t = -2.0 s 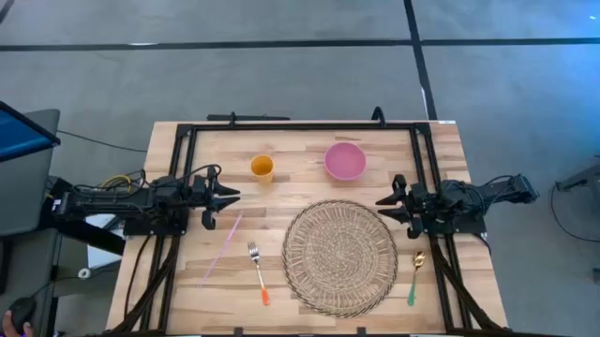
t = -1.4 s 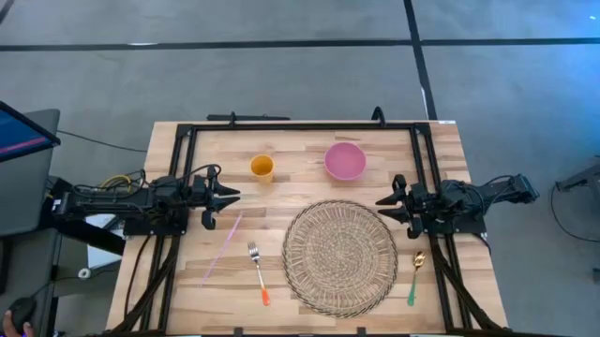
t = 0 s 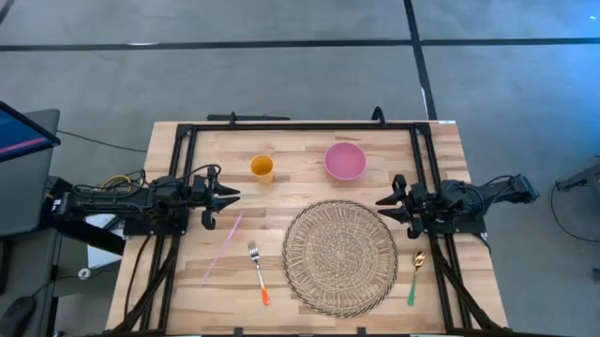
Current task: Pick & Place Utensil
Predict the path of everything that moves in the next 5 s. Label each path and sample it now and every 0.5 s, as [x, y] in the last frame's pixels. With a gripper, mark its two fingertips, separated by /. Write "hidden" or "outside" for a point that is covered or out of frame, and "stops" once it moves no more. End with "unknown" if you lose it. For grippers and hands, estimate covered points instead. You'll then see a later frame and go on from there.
robot's left gripper: [240, 193]/[240, 198] [239, 186]/[240, 191] [239, 184]/[240, 189] [239, 184]/[240, 189] [239, 184]/[240, 189] [239, 184]/[240, 189] [239, 183]/[239, 188] [235, 178]/[235, 182] [235, 174]/[235, 179] [261, 175]/[263, 180] [263, 170]/[265, 174]
robot's right gripper: [378, 210]/[376, 203] [378, 210]/[376, 203] [378, 210]/[376, 203] [378, 210]/[376, 203] [378, 210]/[376, 203] [378, 210]/[376, 203] [380, 209]/[378, 202] [405, 192]/[403, 183] [403, 182]/[402, 173] [362, 173]/[363, 166] [332, 176]/[334, 169]

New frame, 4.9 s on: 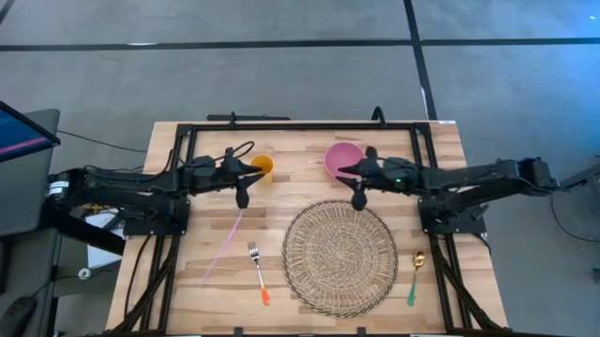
pink bowl: [345, 161] [345, 161] [345, 161] [347, 160] [344, 179] [338, 203] [333, 226] [342, 257] [342, 264] [340, 265] [340, 271]
robot's right gripper: [335, 176]/[337, 169] [327, 178]/[332, 167] [329, 180]/[334, 169] [334, 178]/[337, 171] [335, 176]/[336, 175] [322, 204]/[322, 203] [329, 248]/[329, 248] [343, 283]/[343, 282] [343, 291]/[343, 290] [343, 292]/[342, 286] [343, 297]/[342, 289]

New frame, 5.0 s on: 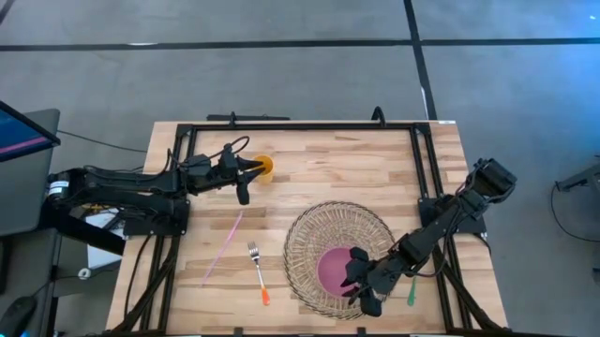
gold spoon with green handle: [415, 277] [415, 277] [415, 277] [415, 277] [415, 277] [415, 278] [415, 278] [414, 279] [399, 275] [355, 272] [346, 278]
robot's left gripper: [264, 163]/[265, 168] [264, 163]/[265, 168] [267, 176]/[268, 180] stops
robot's right gripper: [343, 297]/[342, 289] [336, 285]/[335, 277] [340, 265]/[341, 258] [374, 260]/[378, 255] [410, 282]/[417, 280] [414, 282]/[420, 280] [415, 280]/[420, 279] [408, 279]/[408, 279] [399, 271]/[399, 271] [349, 267]/[349, 267] [344, 275]/[345, 275]

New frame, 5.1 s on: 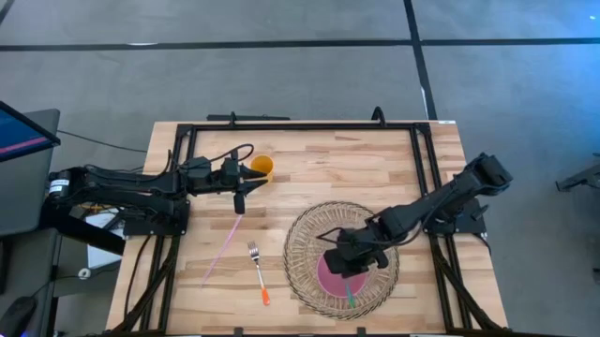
robot's left gripper: [267, 175]/[268, 180] [267, 175]/[268, 180] [267, 175]/[268, 180] [267, 175]/[268, 180] [267, 176]/[268, 181] [270, 201]/[269, 206] [288, 227]/[288, 232] [282, 248]/[284, 253] [263, 277]/[267, 279] [255, 272]/[259, 274] [261, 260]/[265, 263]
robot's right gripper: [344, 279]/[345, 279] [344, 285]/[345, 285] [339, 277]/[342, 276] [338, 274]/[342, 272] [343, 265]/[347, 264] [350, 231]/[353, 228] [338, 202]/[340, 199] [313, 178]/[314, 173] [316, 178]/[317, 174] [317, 193]/[317, 189] [317, 194]/[317, 189]

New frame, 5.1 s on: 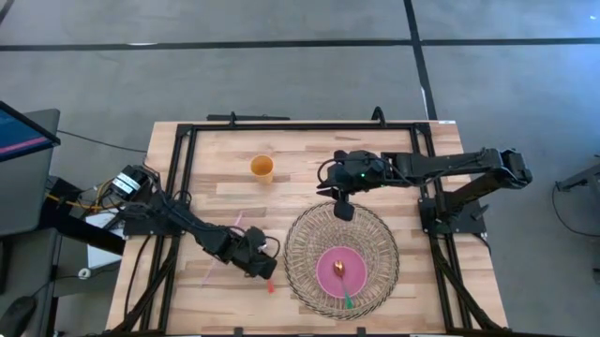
fork with orange handle: [264, 261] [264, 259] [264, 257] [265, 256] [267, 256] [268, 256] [285, 259] [296, 252] [302, 236] [304, 224] [304, 223]
robot's left gripper: [263, 258]/[266, 261] [253, 246]/[255, 248] [260, 252]/[262, 254] [264, 254]/[266, 256] [267, 254]/[269, 257] [271, 256]/[271, 256] [289, 263]/[289, 263] [298, 256]/[298, 256] [304, 234]/[304, 234] [306, 222]/[306, 222] [307, 221]/[307, 221]
robot's right gripper: [317, 194]/[317, 189] [317, 194]/[317, 189] [317, 194]/[317, 189] [318, 194]/[318, 190] [318, 194]/[318, 190] [318, 194]/[318, 190] [318, 194]/[318, 190] [319, 198]/[318, 194] [321, 256]/[318, 252] [295, 249]/[294, 247] [293, 240]/[292, 237]

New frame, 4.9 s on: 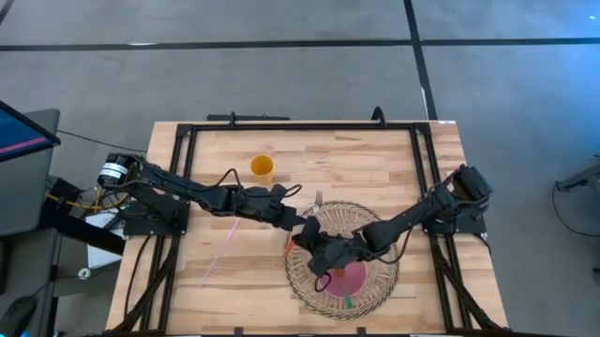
fork with orange handle: [304, 223] [307, 224] [308, 230] [337, 248] [348, 258] [346, 263] [345, 268] [339, 270] [332, 271] stops
robot's left gripper: [306, 221]/[306, 221] [307, 222]/[308, 222] [308, 221]/[308, 221] [306, 215]/[306, 216] [302, 210]/[302, 211] [302, 211]/[302, 211] [302, 211]/[302, 211] [302, 211]/[302, 211] [301, 213]/[300, 214] [294, 215]/[294, 216] [292, 200]/[291, 203]
robot's right gripper: [293, 241]/[291, 239] [292, 238]/[292, 238] [296, 238]/[296, 238] [318, 252]/[318, 252] [314, 271]/[314, 271] [312, 270]/[312, 270] [317, 274]/[317, 272] [315, 271]/[315, 266] [317, 268]/[318, 261] [328, 245]/[329, 238] [323, 220]/[325, 213]

